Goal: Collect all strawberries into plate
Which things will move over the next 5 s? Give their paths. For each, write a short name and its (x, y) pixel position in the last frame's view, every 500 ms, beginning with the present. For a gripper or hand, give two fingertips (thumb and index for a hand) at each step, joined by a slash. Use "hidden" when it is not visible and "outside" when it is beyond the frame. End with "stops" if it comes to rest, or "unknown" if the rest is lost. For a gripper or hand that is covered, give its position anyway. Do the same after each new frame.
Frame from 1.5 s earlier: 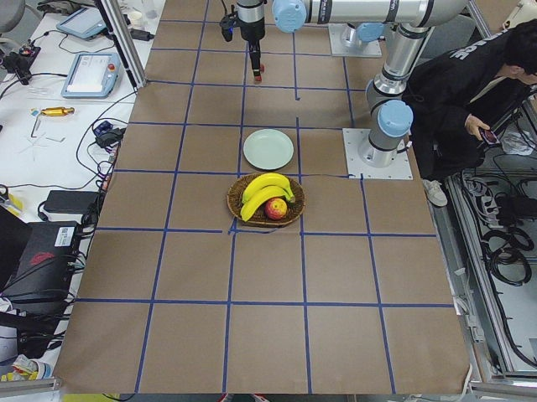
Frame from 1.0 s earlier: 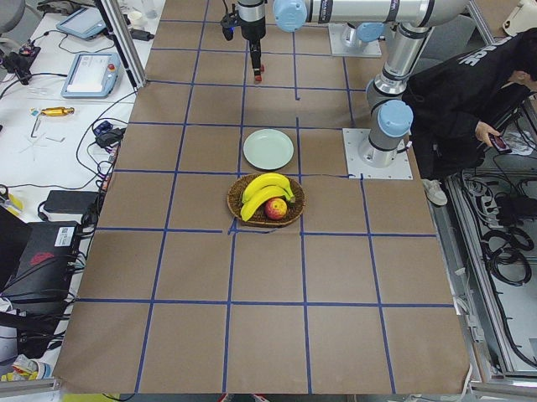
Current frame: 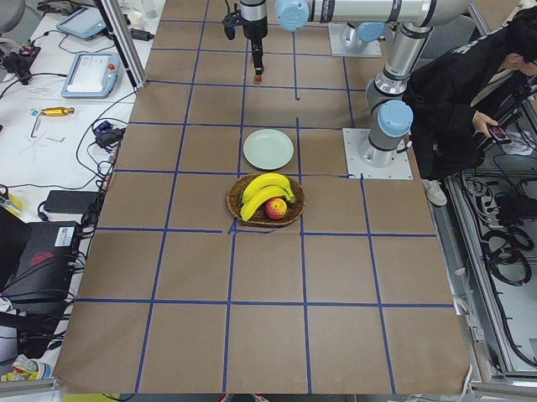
hand on the left: (498, 124)/(493, 135) (495, 116)/(490, 127) (492, 108)/(488, 119) (481, 96)/(478, 107) (470, 83)/(468, 95) (468, 75)/(468, 87) (467, 67)/(468, 79) (466, 60)/(468, 72) (471, 69)/(472, 81) (477, 79)/(476, 90) (480, 83)/(479, 93)
hand on the right: outside outside outside outside outside outside outside (452, 125)/(462, 133) (452, 131)/(464, 138) (452, 137)/(465, 143) (452, 139)/(466, 146)
robot's right gripper: (266, 0)/outside (266, 3)/outside (267, 4)/outside (266, 9)/outside (262, 13)/(261, 1) (253, 25)/(254, 13) (249, 41)/(252, 29) (249, 51)/(255, 40) (253, 60)/(259, 49) (253, 63)/(259, 53) (254, 62)/(258, 54)

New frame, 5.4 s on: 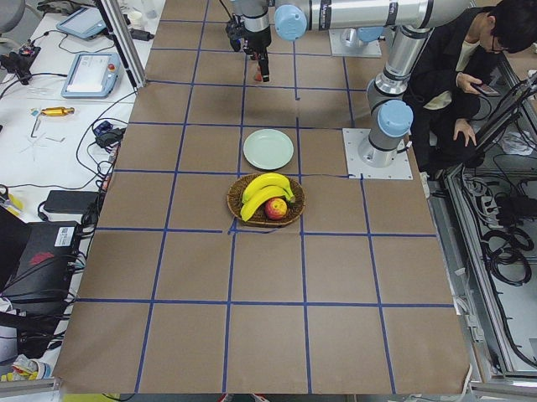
red strawberry: (253, 58) (244, 51) (240, 53) (250, 73) (255, 83) (259, 89) (262, 94) stops
robot's right gripper: (255, 61)/(257, 57) (242, 47)/(244, 43) (242, 54)/(244, 50) (252, 76)/(253, 72) (257, 92)/(258, 88) (261, 95)/(262, 91) (258, 92)/(260, 81) (247, 71)/(249, 59) (248, 55)/(247, 42) (257, 58)/(254, 46) (260, 66)/(261, 54)

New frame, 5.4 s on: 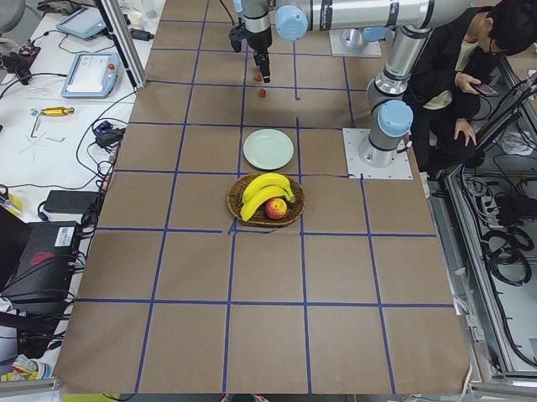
red strawberry: (261, 68) hidden hidden hidden (246, 55) (251, 74) (256, 91) (258, 98) (259, 104) (261, 110) (261, 111)
robot's right gripper: (264, 71)/(265, 59) (265, 72)/(266, 61) (265, 69)/(265, 66) (251, 58)/(252, 55) (249, 58)/(250, 55) (258, 80)/(258, 77) (262, 97)/(262, 94) (267, 104)/(267, 100) (268, 106)/(267, 100) (263, 97)/(262, 87) (254, 70)/(255, 58)

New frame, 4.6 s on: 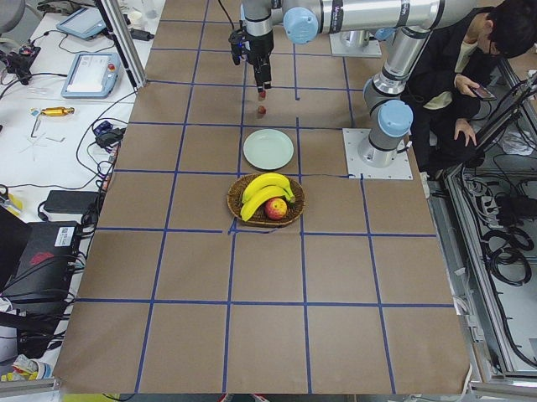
red strawberry: hidden hidden hidden (258, 78) (258, 78) (258, 78) (259, 76) (255, 71) (248, 65) (250, 74) (253, 83)
robot's right gripper: (262, 94)/(261, 83) (253, 67)/(254, 55) (253, 67)/(255, 55) (253, 76)/(255, 65) (258, 80)/(260, 69) (259, 82)/(261, 71) (259, 82)/(261, 74) (259, 80)/(260, 76) (249, 70)/(250, 66) (248, 74)/(250, 70) (255, 90)/(256, 86)

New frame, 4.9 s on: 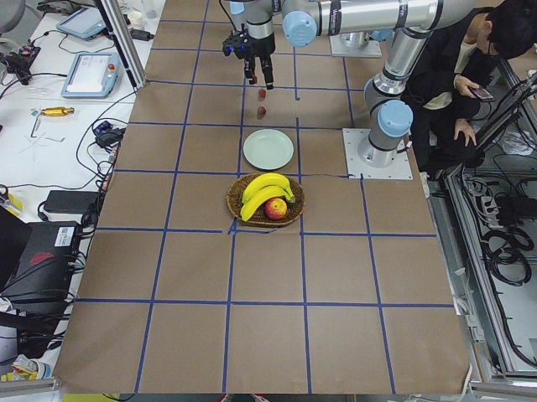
red strawberry: (253, 80) (256, 91) (256, 95) (257, 100) stops
robot's left gripper: (270, 90)/(267, 74) (271, 91)/(268, 75) (271, 91)/(268, 75) (272, 91)/(268, 76) (272, 91)/(268, 76) (271, 91)/(268, 75) (270, 89)/(267, 73) (266, 92)/(263, 76) (259, 90)/(257, 74) (255, 101)/(251, 85) (256, 110)/(252, 96)
robot's right gripper: (254, 86)/(255, 82) (257, 96)/(258, 92) (258, 100)/(259, 97) (259, 103)/(260, 99) (259, 105)/(261, 98) (256, 99)/(258, 90) (254, 78)/(255, 66) (255, 40)/(256, 30) (255, 24)/(256, 13) (257, 13)/(257, 2) (258, 13)/(258, 2)

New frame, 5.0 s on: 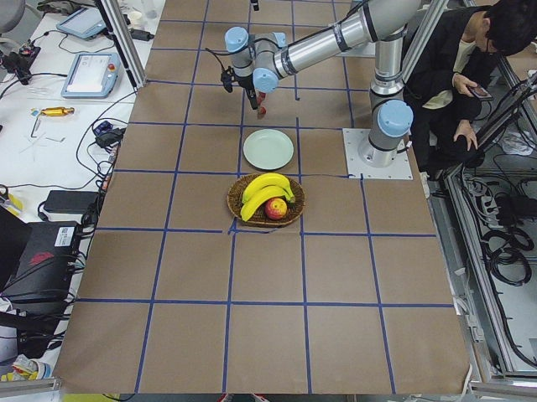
red strawberry: (261, 111) (261, 111) (261, 111) (261, 111) (261, 111) (261, 111) (261, 111) (258, 112) (253, 112) (254, 129) (257, 142)
hand on the left: (477, 85)/(473, 95) (476, 86)/(473, 97) (476, 88)/(472, 98) (476, 89)/(472, 100) (476, 87)/(472, 98) (475, 86)/(472, 97) (473, 85)/(470, 96) (471, 82)/(470, 93) (471, 78)/(471, 89) (475, 75)/(477, 86) (485, 77)/(486, 87)
robot's left gripper: (256, 110)/(252, 96) (258, 114)/(253, 101) (260, 116)/(255, 104) (262, 118)/(257, 105) (265, 118)/(259, 106) (265, 118)/(259, 107) (268, 120)/(262, 109) (266, 118)/(264, 113) (259, 118)/(257, 113) (261, 138)/(260, 134) (270, 154)/(270, 149)

